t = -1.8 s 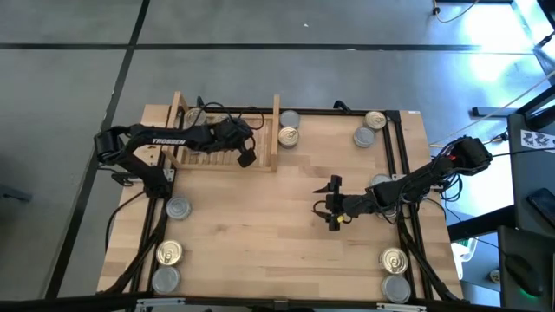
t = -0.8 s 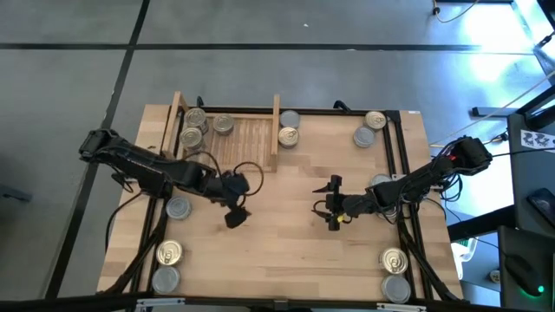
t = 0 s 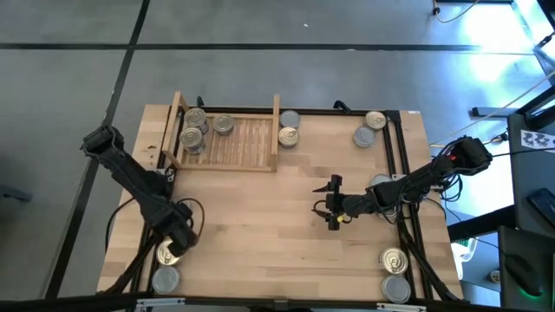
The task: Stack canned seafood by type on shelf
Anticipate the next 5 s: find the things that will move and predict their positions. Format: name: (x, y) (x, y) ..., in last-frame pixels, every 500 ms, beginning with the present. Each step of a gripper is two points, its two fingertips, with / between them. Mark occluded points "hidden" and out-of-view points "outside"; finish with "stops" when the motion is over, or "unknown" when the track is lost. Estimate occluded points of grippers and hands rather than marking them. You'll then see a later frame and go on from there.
gold-lidded seafood can: (170, 253) (174, 255) (183, 258) hidden (265, 218) (265, 218) (265, 218) (265, 214) (264, 209) (264, 207) (263, 204)
robot's left gripper: (156, 227)/(171, 244) (162, 232)/(172, 252) (198, 234)/(208, 252) (244, 204)/(251, 224) (267, 200)/(270, 215) (262, 215)/(262, 216) (262, 214)/(262, 216) (257, 212)/(257, 212) (257, 207)/(257, 207) stops
robot's right gripper: (311, 209)/(313, 192) (311, 209)/(313, 192) (311, 209)/(312, 191) (311, 209)/(312, 191) (311, 209)/(312, 191) (305, 216)/(305, 197) (299, 223)/(297, 204) (279, 232)/(273, 216) (273, 220)/(266, 209) (276, 215)/(267, 206) (269, 210)/(263, 202)

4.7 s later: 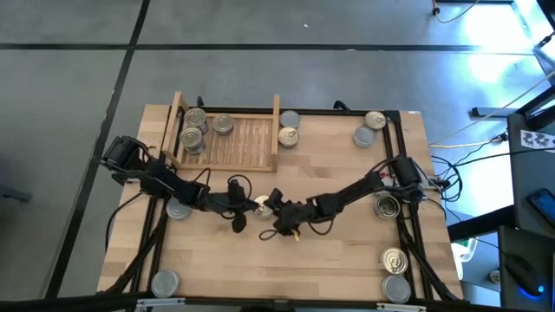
gold-lidded seafood can: (264, 206) (263, 203) (290, 208) (284, 202) (274, 194) (250, 178) (226, 157) hidden hidden hidden hidden
robot's left gripper: (257, 205)/(257, 206) (258, 202)/(258, 202) (265, 197)/(266, 204) (279, 190)/(279, 209) (280, 192)/(279, 203) (265, 186)/(266, 197) (222, 153)/(227, 162) (218, 117)/(224, 125) (217, 112)/(223, 122) (219, 112)/(227, 125) (235, 137)/(242, 149)
robot's right gripper: (273, 209)/(265, 200) (270, 210)/(265, 203) (297, 215)/(293, 206) (290, 207)/(289, 196) (282, 205)/(281, 194) (298, 214)/(295, 190) (308, 212)/(307, 191) stops

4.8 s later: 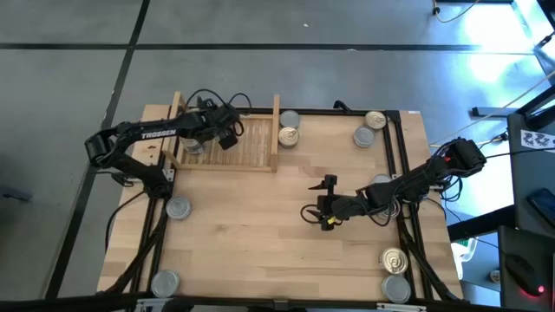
gold-lidded seafood can: (289, 137) (289, 137) (289, 137) (289, 137) (289, 137) (291, 144) (283, 168) (276, 192) (270, 211) (271, 215) (272, 220)
robot's left gripper: (221, 115)/(229, 127) (252, 173)/(257, 188) (257, 203)/(260, 218) (264, 205)/(268, 220) (264, 203)/(268, 217) (264, 203)/(269, 217) (264, 202)/(269, 217) (265, 199)/(269, 214) (265, 198)/(270, 212) (268, 201)/(271, 213) (274, 209)/(274, 211)
robot's right gripper: (307, 210)/(308, 189) (305, 199)/(309, 179) (299, 164)/(305, 152) (300, 126)/(300, 126) (289, 133)/(290, 133) (300, 147)/(300, 146) (301, 170)/(301, 169) (291, 199)/(291, 198) (273, 212)/(273, 211) (294, 218)/(294, 217) (292, 220)/(292, 219)

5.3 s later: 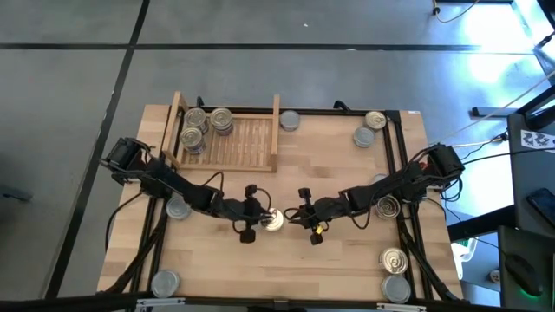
gold-lidded seafood can: (272, 219) (273, 218) (273, 211) (273, 209) (272, 206) (276, 204) (289, 197) (286, 197) (279, 202) (263, 186) (235, 155)
robot's left gripper: (272, 215)/(272, 216) (271, 219)/(271, 220) (269, 212)/(269, 212) (269, 210)/(269, 211) (269, 208)/(269, 208) (270, 205)/(271, 209) (270, 195)/(271, 211) (274, 191)/(274, 206) (278, 195)/(277, 208) (270, 187)/(271, 198) (233, 149)/(237, 158)
robot's right gripper: (289, 224)/(288, 221) (285, 238)/(280, 223) (282, 225)/(277, 212) (287, 214)/(279, 206) (280, 212)/(273, 205) (281, 212)/(276, 205) (302, 203)/(298, 195) (290, 206)/(289, 195) (282, 209)/(281, 198) (300, 214)/(296, 193) (308, 218)/(304, 196)

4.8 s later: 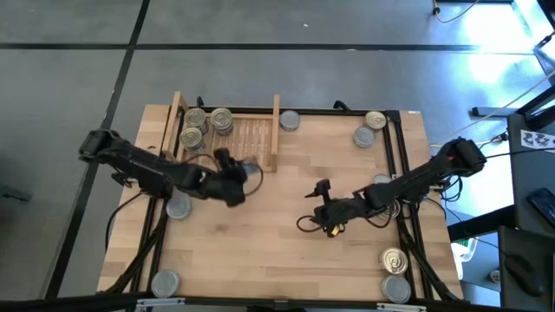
gold-lidded seafood can: (247, 167) (220, 140) (219, 138) hidden hidden (220, 142) stops
robot's left gripper: (244, 160)/(247, 170) (224, 141)/(229, 150) (216, 138)/(221, 146) (212, 138)/(220, 151) (219, 132)/(229, 148) (228, 169)/(238, 187) (247, 200)/(253, 220) (276, 209)/(280, 229) stops
robot's right gripper: (310, 219)/(305, 197) (309, 218)/(306, 196) (309, 218)/(306, 196) (309, 218)/(306, 196) (309, 218)/(306, 196) (308, 218)/(306, 196) (307, 219)/(305, 196) (315, 177)/(323, 160) (352, 124)/(355, 121) (373, 113)/(373, 112) (372, 118)/(372, 118)

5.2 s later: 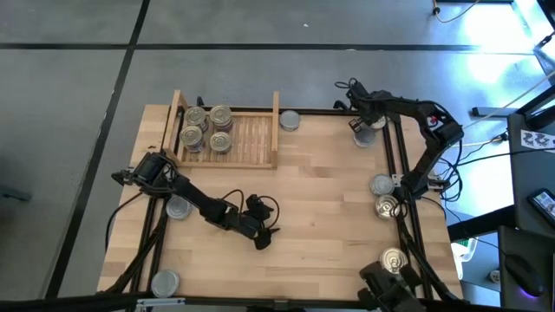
gold-lidded seafood can: (375, 120) (349, 130) hidden (286, 201) (267, 211) (268, 211) (270, 210) (270, 206) (269, 203) (268, 200) (282, 203)
robot's left gripper: (274, 211)/(280, 229) (274, 210)/(280, 229) (274, 210)/(280, 229) (272, 215)/(277, 233) (266, 207)/(269, 228) (265, 211)/(265, 211) (264, 209)/(264, 210) (263, 204)/(263, 204) (263, 202)/(263, 202) (263, 200)/(263, 201) (267, 194)/(268, 195)
robot's right gripper: (370, 119)/(370, 118) (340, 132)/(340, 132) (313, 172)/(313, 172) (285, 208)/(285, 208) (263, 208)/(262, 208) (285, 206)/(285, 206) (276, 211)/(275, 205) (280, 221)/(274, 205) (282, 211)/(273, 202) (274, 205)/(268, 199) (286, 211)/(281, 204)

